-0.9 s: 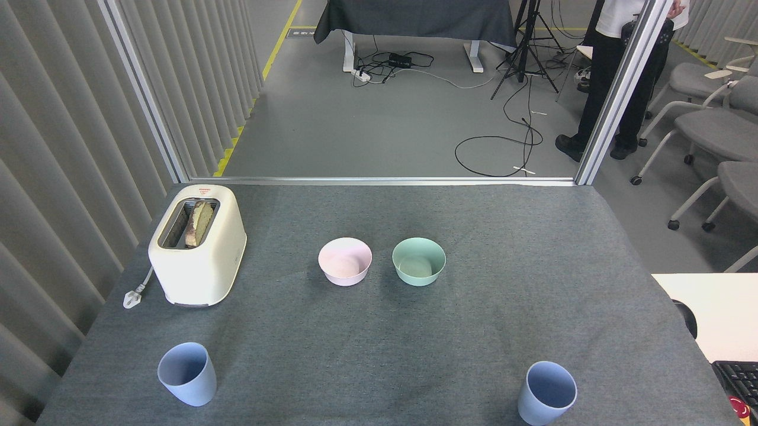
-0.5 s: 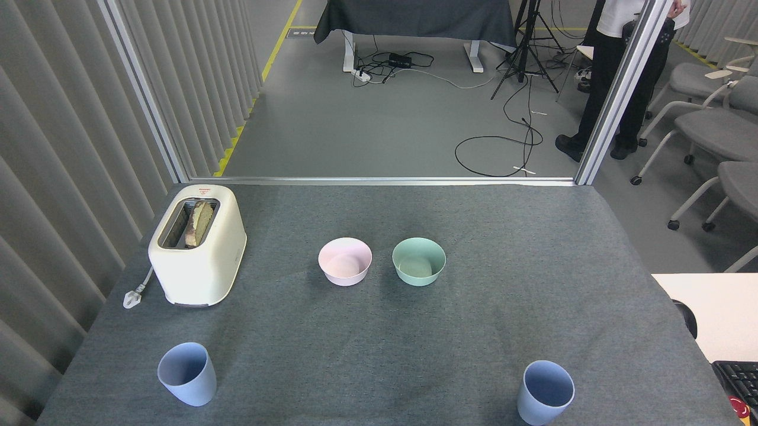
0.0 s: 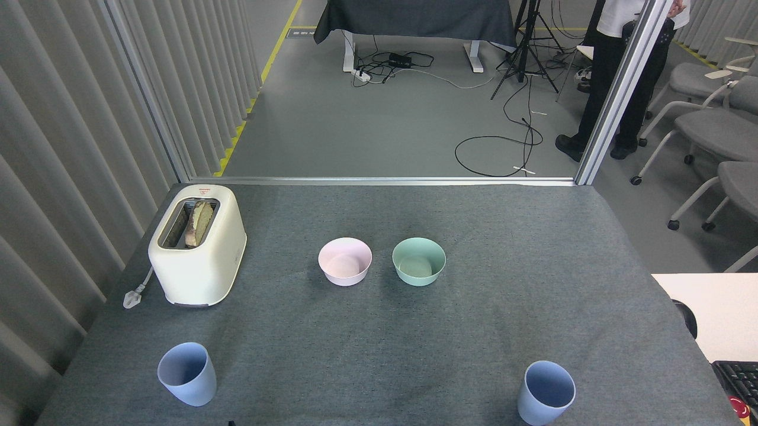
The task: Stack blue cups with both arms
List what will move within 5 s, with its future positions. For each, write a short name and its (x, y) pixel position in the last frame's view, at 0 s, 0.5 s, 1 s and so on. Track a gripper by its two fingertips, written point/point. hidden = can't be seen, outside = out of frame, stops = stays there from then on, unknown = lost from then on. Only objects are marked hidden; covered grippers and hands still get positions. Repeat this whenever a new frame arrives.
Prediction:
blue cup: (187, 374) (187, 374) (187, 374) (182, 373) (244, 370) (331, 369) (371, 369) stops
robot's left gripper: outside (175, 410)/(231, 397) (168, 395)/(221, 378) (167, 373)/(215, 359) (193, 353)/(230, 345) (350, 358)/(386, 370) (357, 356)/(402, 372) (347, 369)/(396, 383) outside outside outside
robot's right gripper: outside outside outside outside outside outside outside outside outside (565, 414)/(514, 418) (562, 397)/(512, 402)

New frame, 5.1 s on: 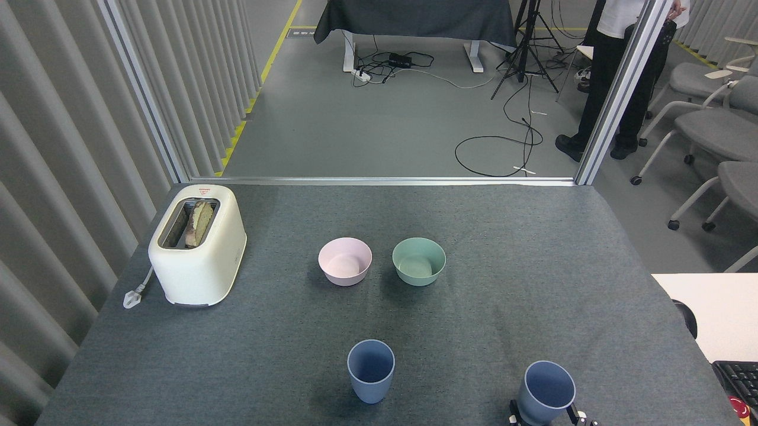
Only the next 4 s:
blue cup: (546, 393) (545, 389) (480, 317) (350, 320) (362, 330) (370, 339) (372, 350) stops
robot's right gripper: (562, 393)/(512, 398) (547, 374)/(518, 377) (476, 294)/(447, 301) (340, 295)/(308, 313) (366, 311)/(334, 327) (372, 322)/(340, 338) (389, 329)/(342, 353) (454, 286)/(402, 302) outside

